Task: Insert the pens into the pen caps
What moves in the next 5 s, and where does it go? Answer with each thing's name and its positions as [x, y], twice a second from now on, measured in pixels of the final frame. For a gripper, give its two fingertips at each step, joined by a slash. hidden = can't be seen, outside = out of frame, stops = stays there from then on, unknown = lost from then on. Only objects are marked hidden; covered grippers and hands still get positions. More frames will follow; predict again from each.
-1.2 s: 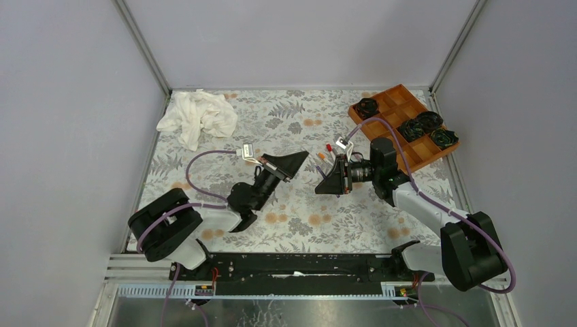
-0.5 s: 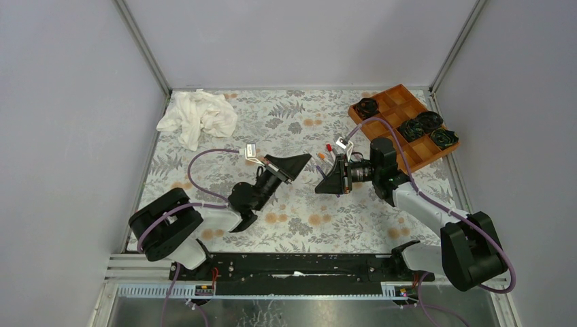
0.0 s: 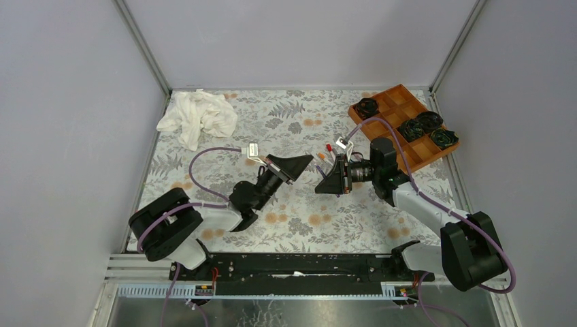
robot's left gripper: [311, 154]/[311, 154] [313, 156]/[313, 156] [317, 157]/[317, 157] [317, 159]/[317, 159] [320, 161]/[320, 161] [323, 162]/[323, 162] [323, 164]/[325, 164] [312, 165]/[320, 164] [319, 159]/[329, 153] [327, 153]/[327, 153] [330, 156]/[330, 156]

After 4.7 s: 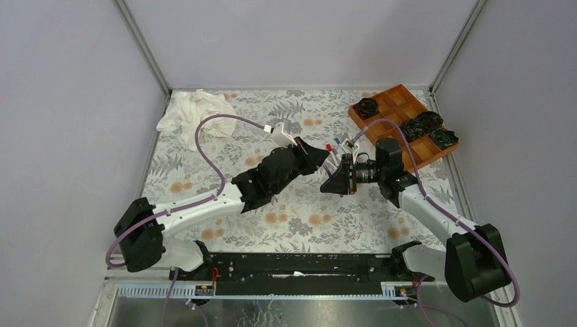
robot's left gripper: [328, 153]/[328, 153] [331, 162]/[331, 162] [338, 165]/[338, 165] [333, 166]/[335, 165] [322, 167]/[337, 165] [281, 176]/[298, 178] [272, 177]/[289, 179] [271, 166]/[289, 169] [230, 92]/[249, 91] [209, 84]/[233, 88] [214, 91]/[237, 97]
robot's right gripper: [320, 189]/[320, 188] [323, 195]/[323, 194] [326, 198]/[326, 197] [324, 195]/[324, 194] [323, 187]/[323, 186] [332, 169]/[333, 168] [329, 177]/[332, 175] [337, 165]/[346, 158] [384, 98]/[415, 84] [405, 83]/[441, 72] [403, 86]/[438, 79]

